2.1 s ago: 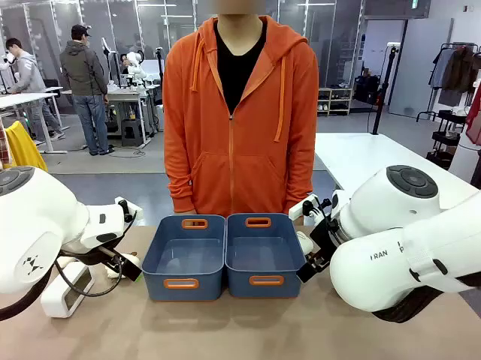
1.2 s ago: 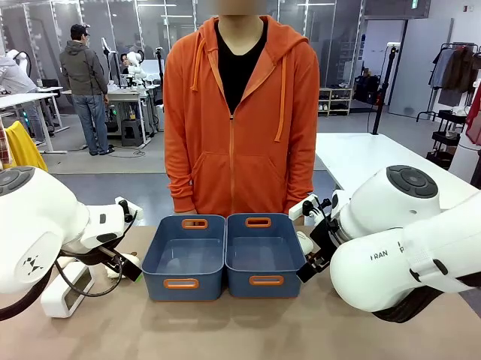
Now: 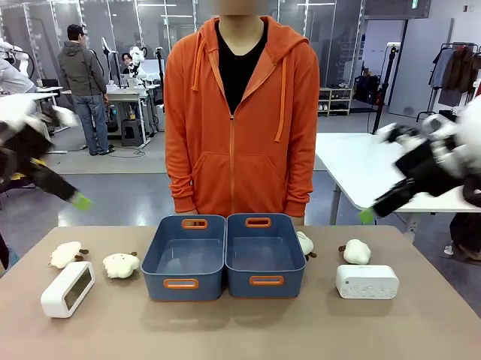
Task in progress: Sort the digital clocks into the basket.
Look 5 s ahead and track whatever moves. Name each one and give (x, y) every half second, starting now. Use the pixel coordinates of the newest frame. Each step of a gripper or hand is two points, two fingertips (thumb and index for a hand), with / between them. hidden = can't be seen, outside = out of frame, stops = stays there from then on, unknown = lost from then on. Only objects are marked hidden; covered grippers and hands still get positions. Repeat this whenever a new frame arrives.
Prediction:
white plush sheep: (121, 265) (121, 265) (121, 265) (121, 265) (121, 265) (121, 264) (122, 250) (184, 246) (266, 251) stops
hand on the left: (195, 229)/(189, 237) (195, 229)/(189, 237) (188, 228)/(182, 236) (167, 212)/(161, 218) (136, 244)/(122, 248) (134, 258)/(116, 260) (132, 245)/(113, 251) (188, 240)/(181, 250) (260, 236)/(270, 248) (247, 192)/(251, 200) (207, 208)/(206, 216)
hand on the right: (288, 229)/(292, 238) (288, 229)/(292, 238) (288, 229)/(292, 238) (287, 229)/(292, 238) (286, 226)/(291, 235) (289, 223)/(292, 231) (292, 221)/(295, 227) (297, 220)/(300, 225) (300, 219)/(303, 224) (292, 213)/(295, 218) (291, 216)/(295, 221)
robot's left gripper: (93, 211)/(76, 199) (19, 195)/(13, 188) (15, 209)/(8, 203) stops
robot's right gripper: (373, 207)/(356, 220) (460, 198)/(452, 214) (467, 208)/(459, 224) (472, 205)/(464, 220) (472, 204)/(463, 220) (472, 204)/(463, 220) (472, 204)/(463, 220) (472, 204)/(463, 220) (472, 204)/(463, 220) (460, 205)/(461, 232) (388, 228)/(413, 260)

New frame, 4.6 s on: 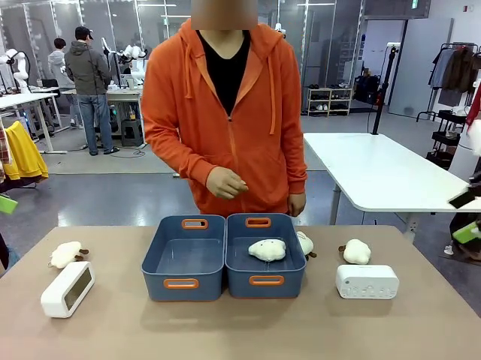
white digital clock: (367, 282) (367, 282) (367, 282) (367, 282) (366, 281) (378, 270) (391, 255) (395, 231) (459, 206) (436, 195) (388, 187)
white plush sheep: (303, 245) (303, 245) (303, 245) (303, 245) (303, 245) (307, 242) (304, 237) (273, 224) (260, 248) (255, 254) (252, 253)
hand on the left: (244, 184)/(247, 190) (198, 214)/(195, 222) (191, 225)/(186, 234) (210, 222)/(204, 231) (221, 219)/(215, 229) (214, 217)/(209, 227) (203, 216)/(199, 226) (195, 218)/(190, 227) (193, 217)/(189, 227) (198, 219)/(193, 228) (205, 222)/(199, 230)
hand on the right: (291, 212)/(293, 217) (291, 217)/(295, 222) (293, 220)/(296, 226) (295, 222)/(298, 228) (295, 217)/(295, 223) (300, 221)/(304, 233) (299, 226)/(309, 243) (271, 220)/(281, 236) (248, 236)/(252, 253) (262, 232)/(263, 245) (284, 221)/(285, 229)
robot's right gripper: (447, 208)/(454, 239) (380, 232)/(405, 264) (367, 257)/(386, 287) (355, 263)/(367, 293) (354, 280)/(357, 288) (357, 284)/(359, 289) (376, 249)/(386, 265) (374, 222)/(384, 239) (434, 199)/(442, 216) (463, 193)/(471, 211) (422, 190)/(432, 209)

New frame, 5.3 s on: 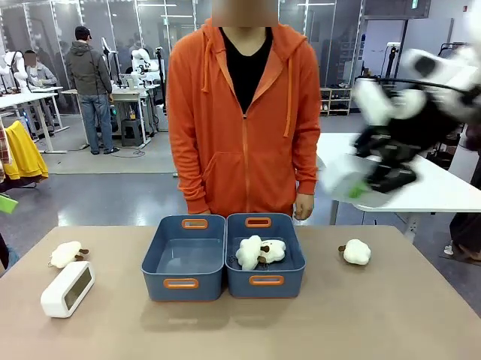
white digital clock: (359, 182) (250, 180) (205, 214) (190, 231) (187, 254) (189, 262) stops
white plush sheep: (68, 254) (68, 254) (68, 254) (68, 254) (68, 254) (68, 254) (68, 254) (68, 254) (74, 254) (90, 246) (115, 221)
hand on the left: (209, 224)/(202, 232) (198, 226)/(192, 235) (198, 222)/(192, 230) outside outside outside (155, 207)/(140, 215) (112, 229)/(83, 233) (96, 244)/(68, 248) (105, 244)/(85, 249) (126, 219)/(107, 224)
hand on the right: (298, 214)/(298, 220) (293, 210)/(294, 215) (294, 219)/(297, 225) (297, 224)/(301, 231) (307, 227)/(310, 235) (299, 227)/(303, 235) outside outside outside (272, 221)/(276, 229) (281, 222)/(285, 230)
robot's right gripper: (348, 177)/(356, 196) (226, 174)/(230, 193) (194, 209)/(195, 226) (182, 226)/(181, 241) (182, 239)/(177, 264) (184, 231)/(180, 258) (185, 235)/(180, 262) (185, 234)/(180, 261) (200, 209)/(190, 233) (269, 197)/(252, 208) (361, 227)/(344, 228)

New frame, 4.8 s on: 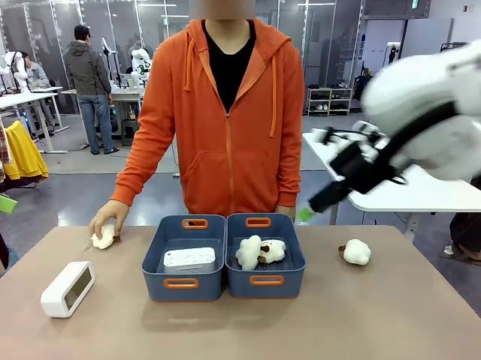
white digital clock: (68, 290) (68, 290) (68, 290) (68, 290) (68, 290) (68, 290) (66, 290) (70, 287) (99, 257) (135, 221) (159, 228)
white plush sheep: (104, 236) (130, 200) (179, 216) (229, 232) (268, 241) (266, 244) stops
white plush sheep: (356, 252) (356, 252) (356, 252) (356, 252) (356, 252) (356, 252) (356, 252) (356, 252) (355, 253) (355, 254) (344, 240)
hand on the left: (116, 236)/(99, 239) (140, 193)/(119, 200) (184, 210)/(172, 218) (228, 227)/(226, 235) (269, 227)/(268, 238) (225, 220)/(221, 230) (195, 225)/(190, 235) (199, 227)/(193, 236) (207, 223)/(201, 232) (213, 218)/(208, 227) (215, 217)/(209, 227)
hand on the right: (277, 221)/(280, 229) (289, 223)/(292, 230) (296, 222)/(300, 229) (304, 221)/(307, 227) (307, 220)/(310, 225) (294, 217)/(297, 223) (292, 218)/(296, 225) (299, 221)/(303, 226) (314, 232)/(326, 238) (331, 246)/(352, 253) (331, 234)/(349, 243)
robot's left gripper: (14, 210)/(7, 203) (14, 210)/(7, 203) (19, 214)/(10, 207) (50, 240)/(26, 228) (67, 271)/(37, 264) (72, 287)/(42, 281) (64, 297)/(57, 296) (72, 297)/(56, 294) (68, 268)/(54, 264) (118, 221)/(107, 216) (174, 237)/(160, 233)
robot's right gripper: (323, 213)/(305, 219) (406, 232)/(391, 226) (417, 236)/(402, 228) stops

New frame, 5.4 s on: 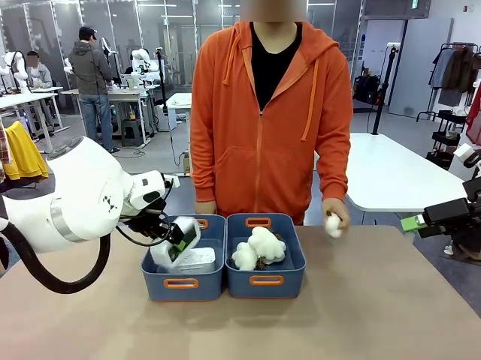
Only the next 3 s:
white plush sheep: (266, 245) (266, 245) (267, 251) (268, 270) stops
white plush sheep: (334, 225) (289, 193) (261, 227) (261, 248) (261, 243) stops
hand on the left: (216, 218)/(210, 227) (213, 218)/(208, 227) (207, 215)/(203, 226) (201, 217)/(197, 227) (197, 221)/(192, 230) (193, 227)/(188, 236) (195, 228)/(189, 237)
hand on the right: (327, 220)/(340, 229) (287, 180)/(292, 199) (251, 216)/(263, 233) (248, 241)/(257, 261) (264, 226)/(271, 243) (318, 203)/(325, 205) (297, 211)/(299, 217)
robot's left gripper: (183, 244)/(162, 239) (184, 233)/(159, 229) (133, 206)/(119, 209) (4, 196)/(10, 199) outside stops

